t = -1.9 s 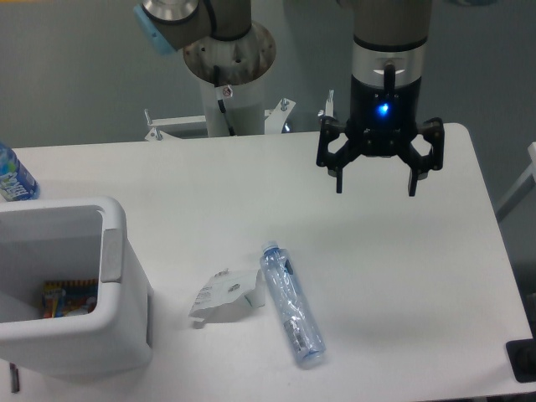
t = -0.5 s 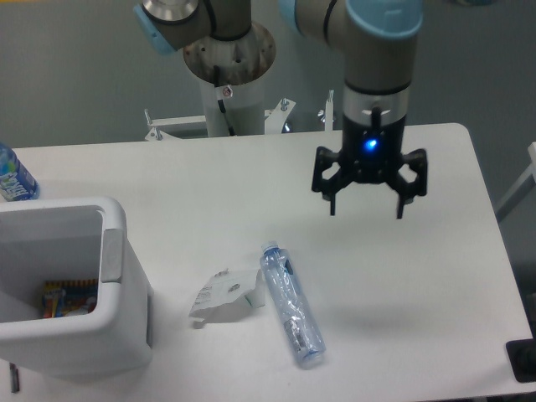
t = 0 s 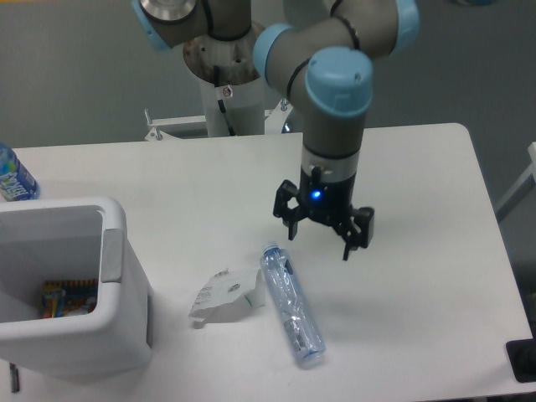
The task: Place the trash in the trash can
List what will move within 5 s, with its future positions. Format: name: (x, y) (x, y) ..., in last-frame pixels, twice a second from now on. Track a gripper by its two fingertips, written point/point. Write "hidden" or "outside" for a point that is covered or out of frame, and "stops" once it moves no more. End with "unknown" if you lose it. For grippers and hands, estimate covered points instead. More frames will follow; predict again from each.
crumpled white wrapper: (227, 296) (227, 296) (227, 296) (227, 296) (226, 302) (236, 315) (232, 321) (212, 308) (77, 281) (39, 262) (56, 282)
gripper: (324, 257)/(275, 239) (281, 280)/(243, 254) (250, 305)/(212, 280) (230, 304)/(211, 291) (218, 294)/(218, 294) (221, 296)/(221, 296) (222, 298)/(222, 298) (215, 276)/(215, 276) (69, 235)/(69, 235) (23, 242)/outside (40, 237)/outside

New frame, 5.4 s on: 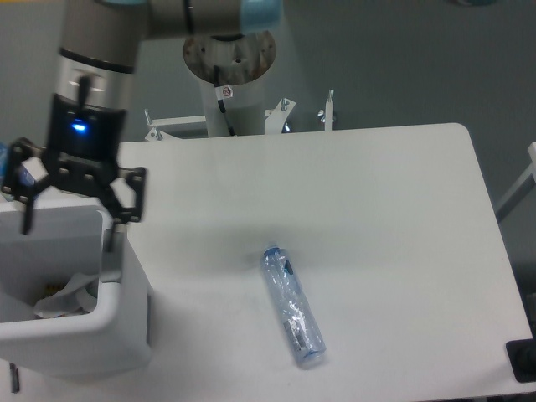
gripper: (86, 244)/(8, 226) (218, 265)/(146, 262) (269, 299)/(208, 305) (323, 328)/(268, 340) (314, 345)/(263, 357) (313, 343)/(266, 356) (307, 313)/(264, 327) (293, 307)/(249, 319) (295, 308)/(252, 321) (294, 307)/(253, 318) (293, 306)/(256, 316)

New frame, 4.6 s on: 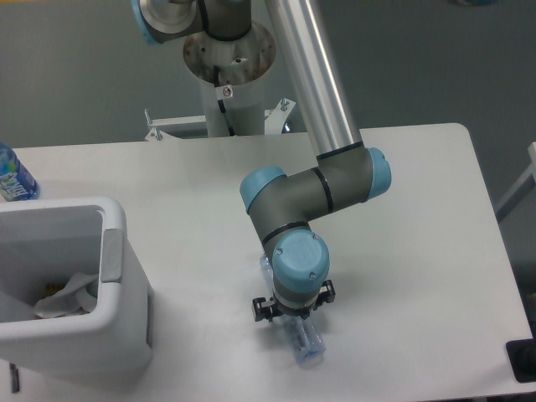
clear plastic bottle: (293, 305) (291, 307) (298, 311) (305, 315) (312, 319) (348, 347) (290, 318) (106, 289) (61, 285) (53, 293) (74, 305)
gripper: (294, 307)/(253, 318) (292, 306)/(256, 315) (286, 308)/(258, 314) (286, 308)/(260, 314) (306, 319)/(278, 326) (346, 347)/(311, 354) (294, 313)/(250, 316) (122, 297)/(70, 291) (25, 286)/outside (39, 276)/outside (163, 273)/(79, 265)

